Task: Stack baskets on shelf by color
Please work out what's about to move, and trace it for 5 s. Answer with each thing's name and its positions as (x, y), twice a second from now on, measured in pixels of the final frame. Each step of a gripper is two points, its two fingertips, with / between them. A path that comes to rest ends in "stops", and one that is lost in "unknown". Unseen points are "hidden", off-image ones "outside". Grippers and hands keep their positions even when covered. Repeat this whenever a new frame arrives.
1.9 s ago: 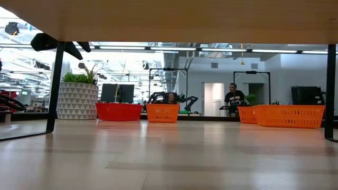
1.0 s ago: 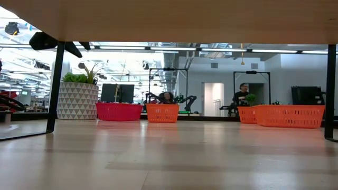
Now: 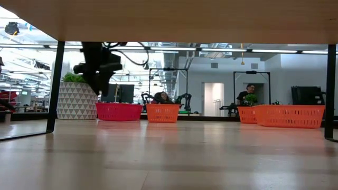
pink plastic basket: (119, 112) (119, 112) (116, 112) (104, 108) (121, 78) (141, 52) hidden hidden hidden hidden hidden
left gripper: (98, 96)/(106, 97) (115, 98)/(119, 100) (112, 117)/(113, 116) (109, 112)/(110, 111) (132, 82)/(133, 81) outside outside outside outside outside outside

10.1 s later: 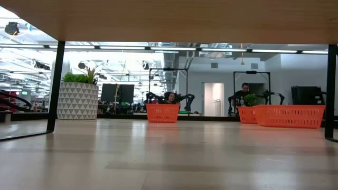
orange plastic basket: (163, 113) (163, 113) (163, 113) (163, 113) (163, 113) (163, 113) (166, 112) (175, 91) (201, 41) hidden hidden
right gripper: outside outside outside outside outside (155, 105)/(157, 106) (160, 108)/(161, 108) (163, 99)/(164, 98) outside outside outside

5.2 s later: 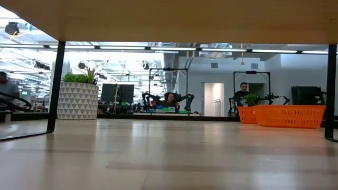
orange plastic basket: (289, 116) (289, 116) (289, 116) (289, 116) (289, 116) (289, 116) (289, 116) (289, 116) (287, 116) (281, 115) hidden
right gripper: outside outside outside outside outside outside (258, 64)/(269, 64) (249, 95)/(262, 96) (248, 111)/(259, 111) (253, 115)/(255, 115) outside

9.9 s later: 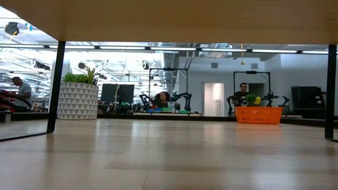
orange plastic basket: (258, 115) (258, 115) (258, 115) (258, 115) (258, 115) (258, 115) (258, 115) (258, 115) (258, 115) (252, 115) (248, 105)
right gripper: outside outside outside outside (244, 60)/(260, 61) (254, 89)/(268, 89) (256, 99)/(270, 99) (274, 101)/(288, 100) (273, 115)/(286, 116) (273, 113)/(275, 114) (267, 102)/(269, 102)

